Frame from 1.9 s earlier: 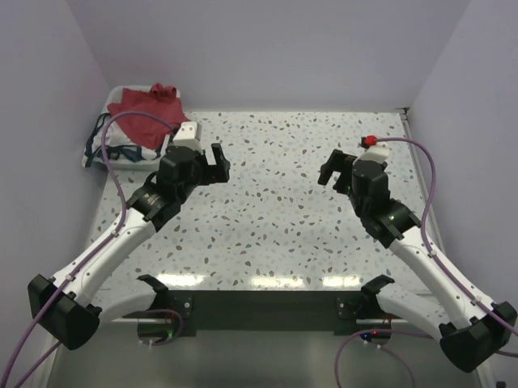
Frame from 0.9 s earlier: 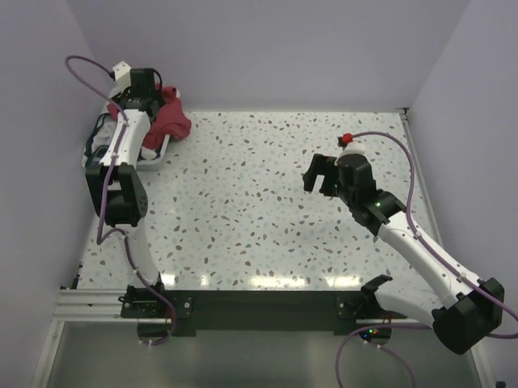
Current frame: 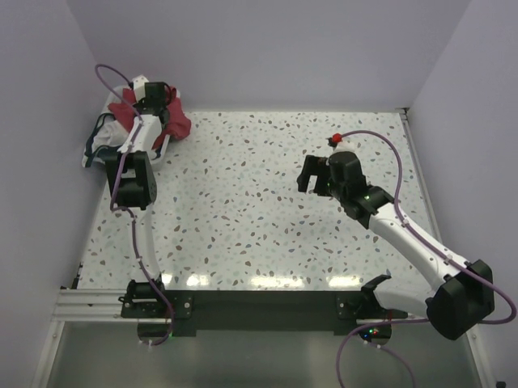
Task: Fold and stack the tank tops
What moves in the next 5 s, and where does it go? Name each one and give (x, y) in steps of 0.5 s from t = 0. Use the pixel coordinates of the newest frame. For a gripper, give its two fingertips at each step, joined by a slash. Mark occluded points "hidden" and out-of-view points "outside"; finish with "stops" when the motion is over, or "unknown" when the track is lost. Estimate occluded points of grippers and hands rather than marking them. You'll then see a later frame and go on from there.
red tank top: (151, 117) (154, 111) (217, 97) (293, 192) (306, 211) (306, 211) (304, 210) (300, 209) (290, 209) (284, 209) (283, 208)
robot's left gripper: (151, 120)/(151, 120) (143, 86)/(143, 86) (206, 42)/(206, 42) (207, 119)/(228, 114) (239, 177)/(255, 176) (277, 189)/(287, 192) (273, 196)/(280, 198) (257, 174)/(257, 174) (228, 171)/(228, 171) (223, 183)/(223, 183) (225, 177)/(225, 177)
robot's right gripper: (298, 179)/(326, 181) (297, 179)/(325, 181) (299, 160)/(327, 162) (315, 161)/(344, 166) (320, 195)/(347, 200) (323, 204)/(348, 210) (322, 205)/(347, 211) (322, 206)/(345, 212) (320, 198)/(343, 204) (316, 207)/(336, 211) (267, 201)/(284, 194)

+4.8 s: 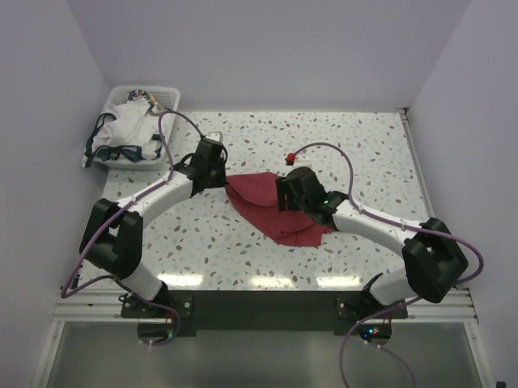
red tank top: (282, 209) (283, 208) (284, 208) (285, 208) (285, 208) (285, 208) (285, 207) (285, 201) (288, 186) (297, 189) (303, 193)
robot's left gripper: (224, 181)/(224, 181) (228, 172)/(228, 172) (228, 171)/(228, 171) (228, 170)/(228, 170) (227, 171)/(227, 171) (228, 170)/(228, 170) (228, 170)/(228, 170) (227, 167)/(227, 167) (245, 132)/(246, 132) (276, 166)/(285, 166) (293, 180)/(306, 180)
robot's right gripper: (279, 199)/(298, 195) (256, 204)/(270, 193) (247, 202)/(256, 192) (247, 198)/(256, 189) (248, 193)/(258, 184) (249, 193)/(257, 185) (253, 188)/(254, 188) (267, 170)/(268, 170) (297, 132)/(297, 132) (321, 132)/(321, 132) (340, 144)/(341, 144)

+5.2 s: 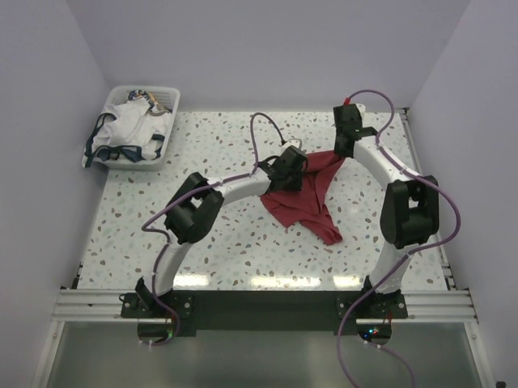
red tank top: (303, 195) (291, 200) (287, 202) (279, 213) stops
robot's left gripper: (292, 185)/(300, 185) (275, 188)/(275, 188) (244, 181)/(244, 181) (225, 222)/(228, 222) (230, 214)/(236, 214) (244, 222)/(251, 222) (241, 219)/(251, 218) (239, 217)/(249, 217) (238, 214)/(247, 213) (236, 216)/(244, 216) (234, 210)/(235, 210)
robot's right gripper: (347, 152)/(347, 152) (348, 170)/(349, 170) (347, 182)/(348, 182) (343, 188)/(343, 188) (333, 192)/(334, 193) (331, 193)/(331, 193) stops

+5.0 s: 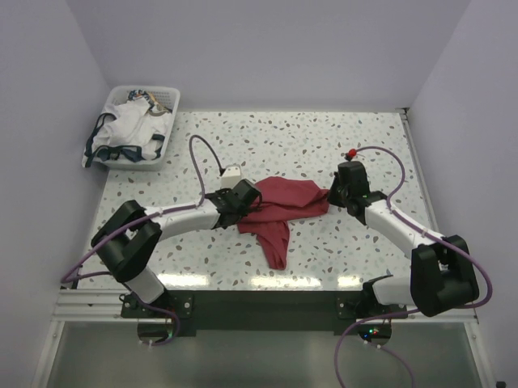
red tank top: (280, 213) (276, 208) (272, 178) (272, 121) (277, 138) (274, 134) (274, 122) (277, 142) (278, 190) (278, 198) (278, 199)
robot's left gripper: (233, 208)/(234, 208) (223, 187)/(224, 187) (203, 152)/(203, 151) (174, 65)/(174, 64) (164, 79)/(165, 79) (208, 68)/(208, 67) (206, 33)/(207, 33) (217, 187)/(217, 187) (214, 233)/(214, 233) (211, 247)/(217, 245) (210, 206)/(217, 204)
robot's right gripper: (329, 195)/(330, 195) (334, 181)/(334, 181) (349, 143)/(350, 143) (385, 83)/(385, 83) (406, 103)/(406, 103) (352, 77)/(353, 77) (350, 41)/(350, 42) (338, 203)/(339, 203) (337, 239)/(340, 240) (342, 246)/(349, 250) (336, 217)/(343, 221)

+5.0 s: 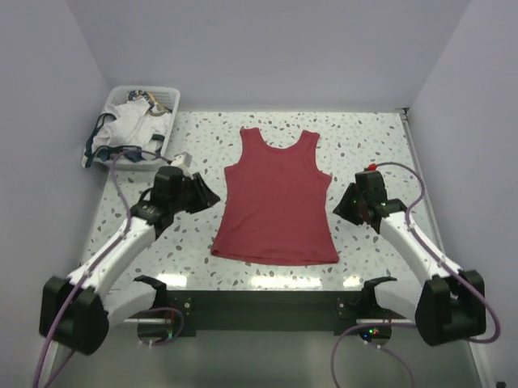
red tank top: (278, 199) (278, 199) (281, 192) (285, 185) stops
robot's left gripper: (212, 201)/(219, 199) (233, 175)/(238, 173) (237, 166)/(241, 164) (237, 161)/(245, 158) (222, 134)/(230, 131) (207, 151)/(216, 146) (206, 153)/(215, 148) (207, 154)/(215, 150) stops
robot's right gripper: (334, 211)/(341, 215) (319, 176)/(323, 178) (323, 162)/(327, 163) (324, 151)/(334, 154) (254, 196)/(259, 195) (228, 227)/(233, 225) (224, 232)/(227, 231) (223, 240)/(229, 237) (222, 238)/(228, 234) (225, 239)/(233, 234) (224, 242)/(232, 237)

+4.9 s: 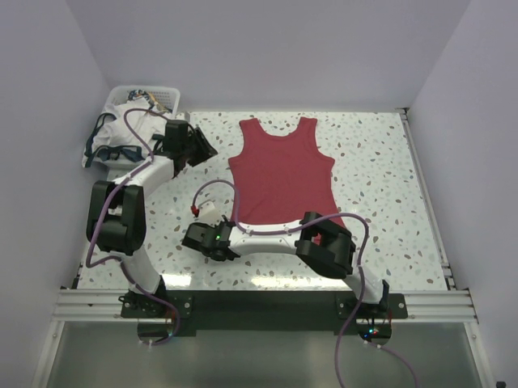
red tank top: (285, 185) (285, 185) (286, 187) (287, 187) (285, 187) (272, 189) (265, 191) (265, 192) (265, 193) (257, 196) (250, 199)
robot's left gripper: (208, 157)/(216, 153) (209, 163)/(217, 159) (217, 178)/(226, 173) (226, 171)/(234, 167) (229, 168)/(230, 167) (216, 163)/(216, 163) (209, 162)/(209, 162) (228, 153)/(228, 153) (222, 160)/(222, 160) (201, 168)/(201, 168) (196, 167)/(196, 167)
robot's right gripper: (224, 242)/(232, 237) (228, 240)/(228, 240) (243, 244)/(243, 243) (246, 246)/(246, 246) (242, 245)/(242, 245) (227, 253)/(227, 253) (219, 250)/(219, 250) (246, 238)/(246, 238) (246, 245)/(246, 245) (212, 260)/(213, 260) (204, 261)/(204, 261)

